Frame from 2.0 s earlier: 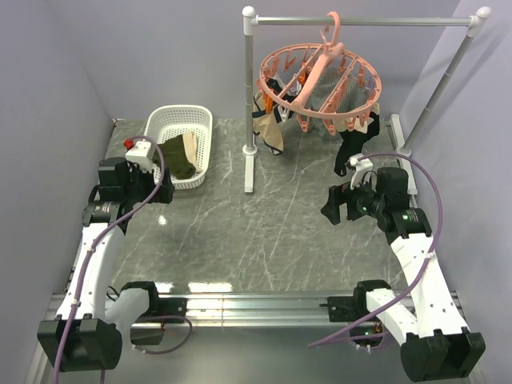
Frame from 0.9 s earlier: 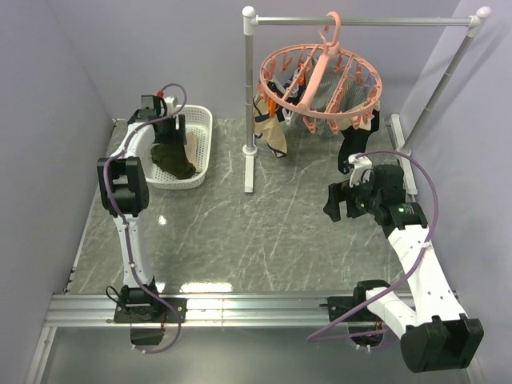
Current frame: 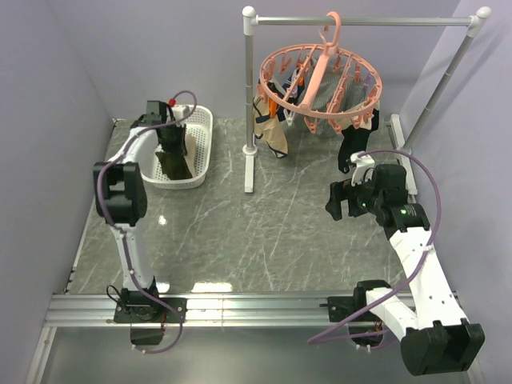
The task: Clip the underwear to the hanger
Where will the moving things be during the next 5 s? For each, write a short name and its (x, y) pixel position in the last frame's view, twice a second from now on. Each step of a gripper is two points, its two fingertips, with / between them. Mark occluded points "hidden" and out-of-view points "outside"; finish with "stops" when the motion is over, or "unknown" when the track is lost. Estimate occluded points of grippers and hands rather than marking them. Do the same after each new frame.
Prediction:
olive green underwear with beige waistband: (177, 156) (183, 139) (214, 200) (266, 237) (279, 246) (279, 246) (277, 242) (277, 240) (283, 239) (294, 238) (307, 239)
robot's left gripper: (186, 152)/(186, 152) (193, 133)/(193, 133) (228, 204)/(228, 204) (262, 220)/(278, 218) (261, 196)/(267, 196) (270, 213)/(277, 215) (264, 208)/(275, 210) (254, 200)/(266, 199) (244, 188)/(256, 186) (259, 196)/(270, 195) (278, 205)/(288, 204)
robot's right gripper: (327, 206)/(351, 198) (328, 204)/(352, 195) (329, 206)/(354, 196) (328, 206)/(352, 198) (329, 216)/(349, 206) (332, 235)/(348, 225) (325, 243)/(338, 235) (306, 252)/(315, 245) (308, 254)/(310, 252) (325, 243)/(325, 243) (338, 234)/(338, 234)

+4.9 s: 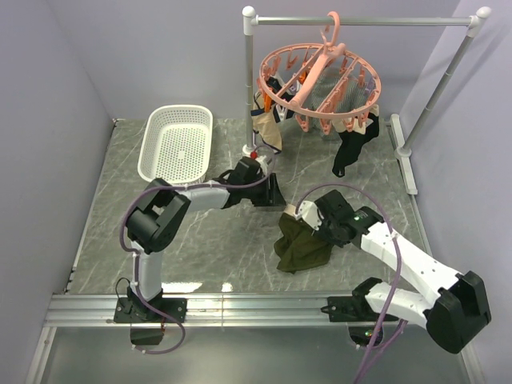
olive green underwear with beige waistband: (305, 240) (321, 232) (264, 220) (284, 247) (289, 250) (287, 245) (286, 242) (285, 242) (285, 241) (287, 229) (292, 210)
robot's left gripper: (275, 204)/(285, 203) (267, 201)/(278, 197) (241, 188)/(253, 183) (237, 196)/(248, 193) (260, 211)/(270, 212) (268, 216)/(268, 216) (256, 212)/(256, 212) (250, 208)/(257, 207) (250, 210)/(257, 209) (253, 211)/(253, 211) (252, 184)/(252, 184)
robot's right gripper: (337, 235)/(337, 235) (326, 204)/(326, 204) (305, 206)/(305, 206) (321, 229)/(321, 229) (327, 237)/(331, 229) (340, 232)/(349, 222) (332, 225)/(343, 222) (325, 230)/(336, 231) (324, 226)/(334, 229) (327, 218)/(327, 218) (340, 191)/(340, 191)

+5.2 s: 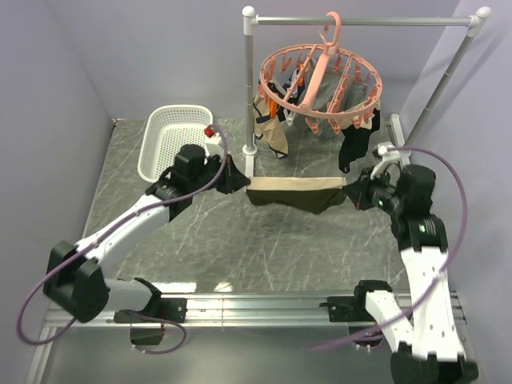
olive green underwear with beige waistband: (297, 193) (293, 223) (297, 226) (302, 222) stops
robot's left gripper: (248, 180)/(248, 180) (243, 194)/(243, 194) (257, 197)/(257, 197) (251, 190)/(258, 191) (227, 171)/(248, 177) (232, 148)/(252, 162) (267, 150)/(286, 174) (287, 147)/(306, 169) (296, 145)/(315, 166) (298, 143)/(318, 163) (300, 140)/(321, 159)
robot's right gripper: (345, 187)/(345, 187) (342, 201)/(342, 201) (340, 205)/(340, 205) (337, 198)/(351, 203) (352, 180)/(371, 183) (361, 135)/(380, 133) (350, 121)/(363, 120) (356, 116)/(368, 116) (354, 116)/(365, 116) (346, 129)/(356, 129) (347, 121)/(356, 121)

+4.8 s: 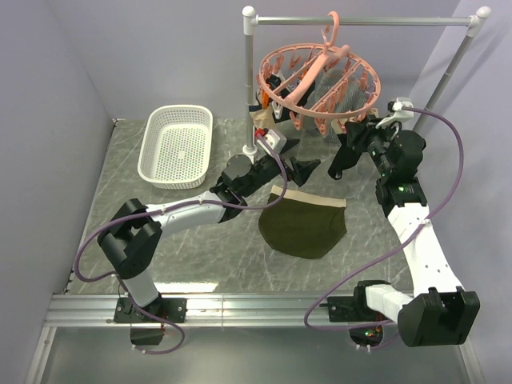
round pink clip hanger: (319, 82) (318, 81) (319, 82) (318, 83) (322, 88) stops
robot's left gripper: (299, 141)/(319, 160) (302, 139)/(322, 158) (303, 138)/(323, 156) (310, 132)/(329, 149) (317, 133)/(333, 152) (329, 154)/(339, 171) (338, 138)/(348, 153) (338, 131)/(347, 143) (337, 132)/(340, 136) stops
robot's right gripper: (347, 122)/(357, 122) (345, 120)/(354, 120) (341, 115)/(350, 115) (342, 119)/(342, 119) (347, 121)/(347, 121) (346, 128)/(346, 128) (347, 128)/(347, 128) (348, 129)/(348, 129) (340, 137)/(348, 136) (333, 141)/(346, 138) (332, 132)/(345, 128)

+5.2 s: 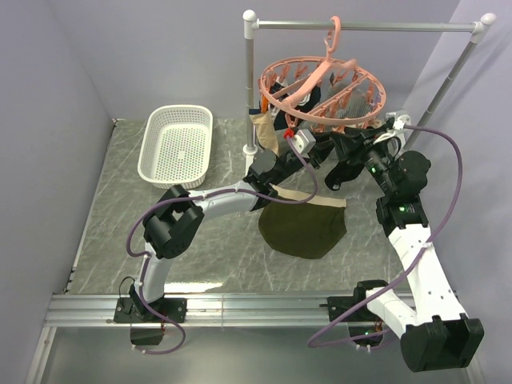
olive green underwear with beige waistband: (302, 222) (302, 222) (302, 222) (302, 222) (302, 222) (299, 224) (286, 233) (275, 241) stops
robot's left gripper: (339, 134)/(342, 138) (339, 135)/(342, 139) (339, 136)/(345, 143) (316, 161)/(324, 178) (306, 199)/(309, 212) (285, 212)/(288, 225) (260, 232)/(262, 245) (276, 192)/(287, 203) (279, 198)/(289, 205) (284, 205)/(286, 207) (282, 204)/(291, 212)

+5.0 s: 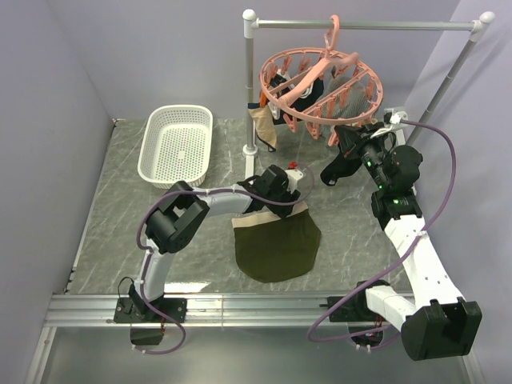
olive green underwear with beige waistband: (277, 243) (273, 242) (270, 240) (267, 222) (283, 189) (295, 175) (302, 173) (310, 171) (311, 171) stops
robot's left gripper: (281, 204)/(291, 213) (282, 209)/(289, 216) (288, 211)/(288, 211) (281, 190)/(281, 190) (289, 166)/(289, 166) (304, 160)/(304, 160) (312, 154)/(312, 154) (315, 150)/(315, 150) stops
robot's right gripper: (338, 125)/(339, 125) (338, 125)/(339, 125) (338, 125)/(340, 125) (337, 126)/(338, 126) (334, 128)/(335, 128) (331, 129)/(333, 129) stops

